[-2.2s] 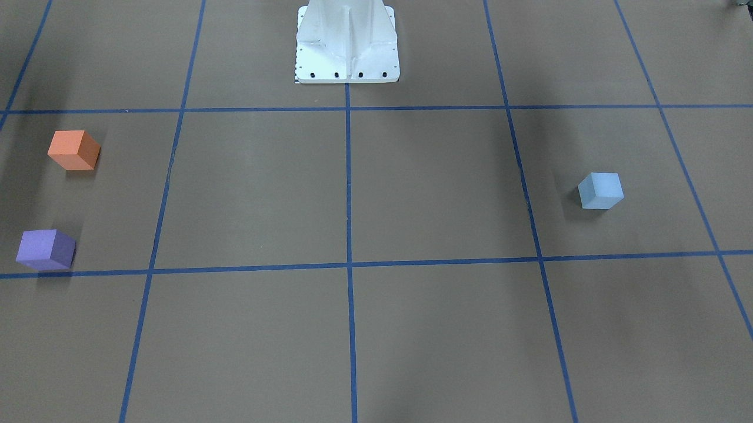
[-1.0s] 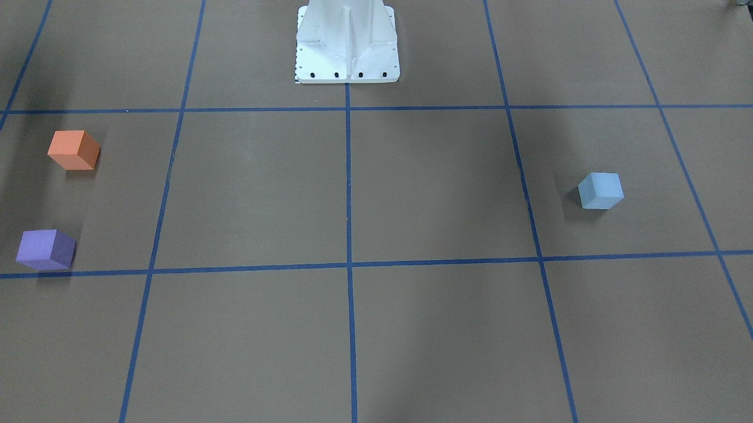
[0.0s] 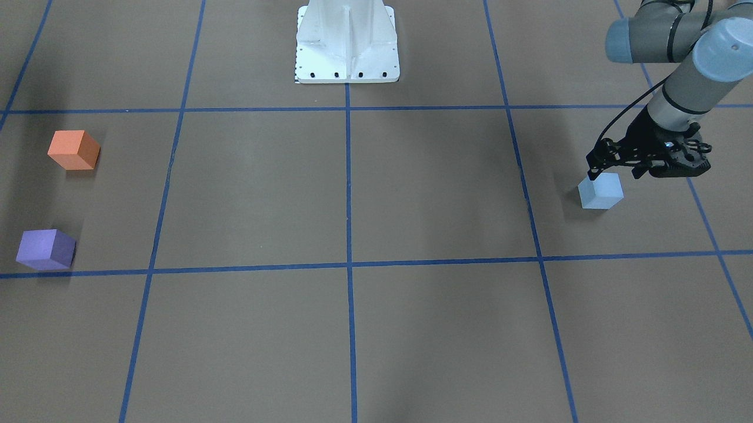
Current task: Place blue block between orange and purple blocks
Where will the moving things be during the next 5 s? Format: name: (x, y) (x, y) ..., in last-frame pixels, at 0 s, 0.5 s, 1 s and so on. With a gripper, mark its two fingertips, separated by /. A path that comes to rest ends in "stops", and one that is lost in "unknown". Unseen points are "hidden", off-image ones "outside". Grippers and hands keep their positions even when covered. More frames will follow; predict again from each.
light blue block: (600, 190) (600, 190) (600, 190) (600, 189) (560, 183) (499, 175) (407, 177) (355, 190) (344, 203) stops
robot's left gripper: (632, 178)/(591, 178) (627, 185)/(587, 186) (629, 190)/(589, 191) (616, 198)/(588, 197) (599, 184)/(573, 183) (530, 178)/(501, 179) (403, 175)/(375, 178) (359, 202)/(333, 204) (363, 206)/(329, 208) (386, 200)/(340, 203) (485, 188)/(438, 186)
robot's right gripper: outside outside outside outside outside outside outside outside outside (35, 126)/outside (204, 112)/(153, 117)

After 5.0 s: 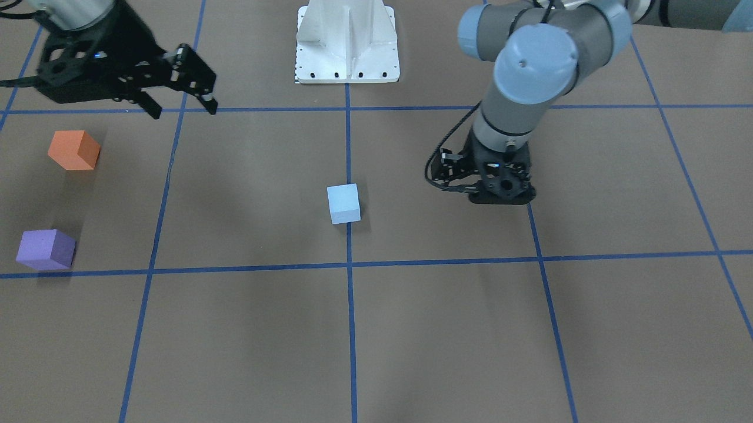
light blue block: (344, 203) (344, 203) (344, 203) (344, 203) (344, 203) (344, 203) (301, 196) (239, 186) (165, 178) (42, 179) (34, 186)
robot's left gripper: (491, 188)/(444, 186) (615, 189)/(564, 182) (689, 189)/(634, 180) (695, 191)/(640, 181) (695, 192)/(641, 182) (695, 192)/(641, 183) (695, 192)/(641, 183) (696, 191)/(642, 181) (702, 188)/(647, 177) stops
robot's right gripper: (211, 112)/(159, 116) (314, 129)/(262, 132) (350, 166)/(305, 172) (359, 189)/(317, 194) (360, 199)/(319, 204) (359, 202)/(319, 207) (357, 202)/(330, 205) (317, 184)/(287, 186) (182, 176)/(148, 176) (63, 175)/(26, 174) (43, 186)/(9, 183)

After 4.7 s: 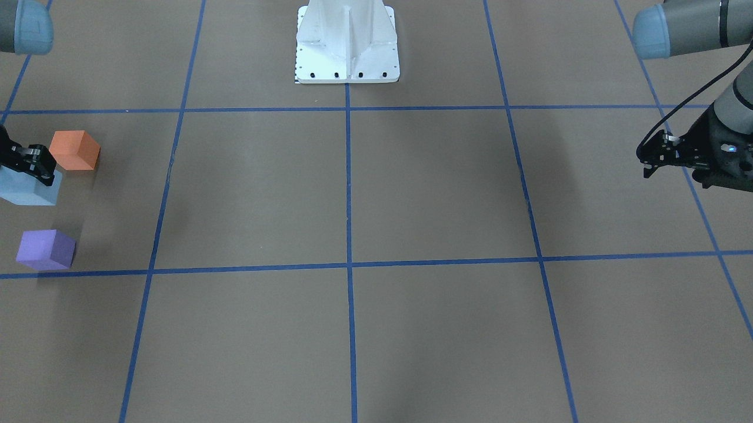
light blue block: (29, 184) (37, 188) (46, 191) (54, 194) (61, 197) (67, 201) stops
robot's left gripper: (701, 186)/(646, 175) (700, 185)/(645, 175) (700, 186)/(645, 175) (699, 186)/(645, 176) (699, 186)/(645, 176) (699, 186)/(644, 176) (702, 187)/(647, 176) outside/(721, 168) outside outside outside
robot's right gripper: (49, 180)/(13, 178) (49, 188)/(16, 186) (69, 186)/(37, 185) (71, 191)/(40, 189) (75, 195)/(44, 193) (83, 195)/(39, 193) (60, 184)/(8, 183) outside outside outside outside

